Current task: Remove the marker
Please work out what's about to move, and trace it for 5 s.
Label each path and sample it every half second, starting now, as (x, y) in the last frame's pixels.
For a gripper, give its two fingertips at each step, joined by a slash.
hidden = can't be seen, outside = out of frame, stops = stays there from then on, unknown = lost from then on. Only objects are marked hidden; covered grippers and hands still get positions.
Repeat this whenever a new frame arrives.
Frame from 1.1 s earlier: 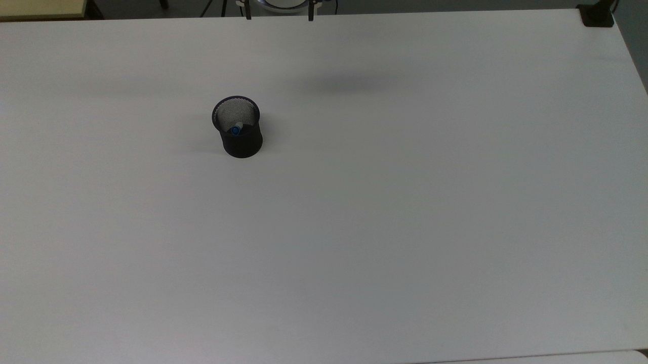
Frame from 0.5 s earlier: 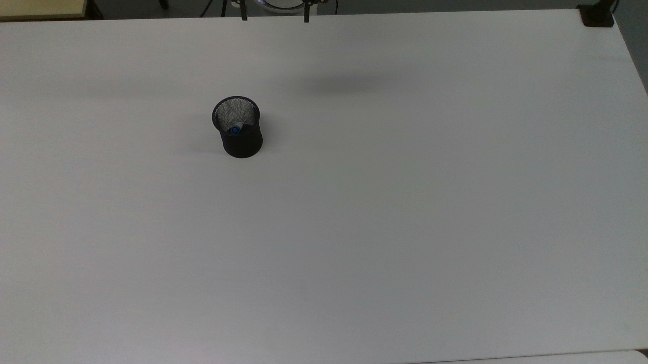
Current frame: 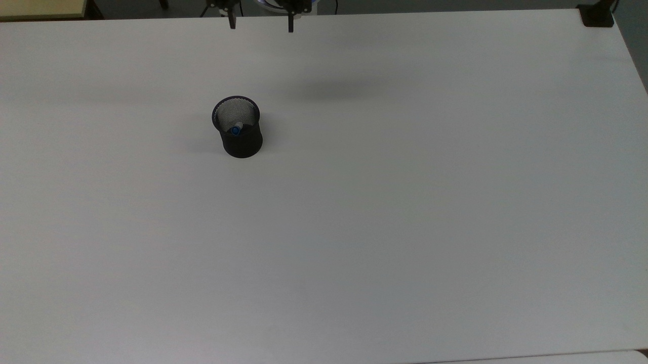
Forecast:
white marker with blue cap: (238, 127) (238, 127) (238, 127) (238, 127) (238, 127) (234, 122) (233, 106) (260, 83) (301, 92) hidden (305, 133)
gripper: (236, 26)/(289, 29) (210, 76)/(264, 82) (205, 114)/(247, 119) (219, 124)/(245, 126) (228, 134)/(249, 136) (233, 135)/(241, 136) (220, 118)/(230, 119) (243, 92)/(253, 93) (302, 101)/(311, 101) (322, 128)/(335, 128) (306, 128)/(352, 129)

